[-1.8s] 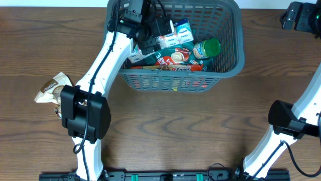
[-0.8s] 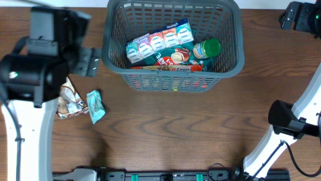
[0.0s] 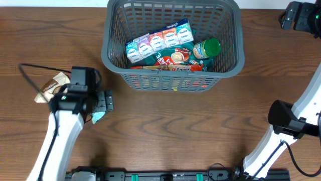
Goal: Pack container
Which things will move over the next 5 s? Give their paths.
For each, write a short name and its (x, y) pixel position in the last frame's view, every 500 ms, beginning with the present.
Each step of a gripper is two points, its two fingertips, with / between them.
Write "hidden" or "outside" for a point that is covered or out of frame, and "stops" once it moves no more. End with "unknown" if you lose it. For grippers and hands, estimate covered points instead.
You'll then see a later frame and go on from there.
small teal packet: (95, 107) (95, 107) (95, 107) (98, 108) (99, 108) (91, 92) hidden hidden (138, 47) stops
robot's left gripper: (82, 101)/(108, 99) (85, 102)/(108, 98) (88, 105)/(111, 101) (93, 105)/(109, 103) (99, 106)/(105, 104) (91, 83)/(95, 83) (105, 6)/(110, 8) (150, 25)/(151, 29) (145, 27)/(153, 47) outside/(133, 24) (8, 64)/(46, 54)

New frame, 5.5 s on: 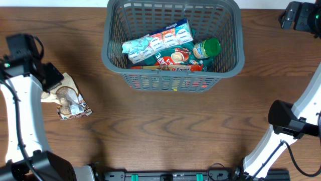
beige and brown snack pouch: (64, 97) (64, 97) (64, 97) (66, 97) (72, 96) (76, 49) (135, 30) (166, 38) (174, 49) (175, 51) (175, 52)
robot's left gripper: (29, 96)/(54, 80) (52, 109)/(73, 95) (57, 106)/(77, 93) (64, 102)/(76, 94) (75, 98)/(77, 97) (65, 52)/(69, 51) (133, 16)/(136, 19) (161, 38)/(162, 41) (168, 44)/(170, 57) (159, 31)/(170, 55) (84, 24)/(116, 38)
robot's right gripper: (287, 18)/outside (287, 18)/(320, 24) (287, 19)/(320, 24) (287, 19)/(320, 24) (287, 19)/(320, 24) (287, 18)/outside (287, 18)/outside (287, 18)/outside (287, 18)/outside (288, 13)/outside (261, 9)/(294, 11)

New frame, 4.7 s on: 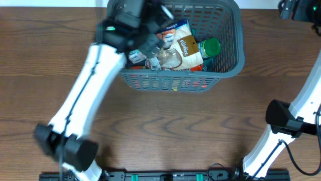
robot's left gripper: (132, 19)/(152, 40) (76, 32)/(109, 45) (78, 73)/(108, 81) (81, 99)/(110, 103) stops
robot's right gripper: (284, 3)/(320, 6) (257, 15)/(289, 19) (254, 44)/(291, 45) (229, 96)/(259, 97) (226, 117)/(254, 118) (226, 117)/(254, 118) (224, 117)/(251, 116) (221, 107)/(248, 103) (219, 105)/(246, 101) (222, 104)/(249, 101) (222, 104)/(249, 101)

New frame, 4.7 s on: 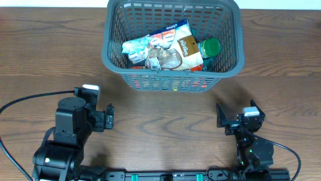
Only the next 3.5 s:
robot's left gripper: (82, 100)/(110, 104) (82, 100)/(110, 104) (81, 111)/(110, 117) (86, 98)/(115, 104) (96, 100)/(122, 107) (98, 100)/(124, 108) (95, 99)/(121, 107) (95, 99)/(121, 107)

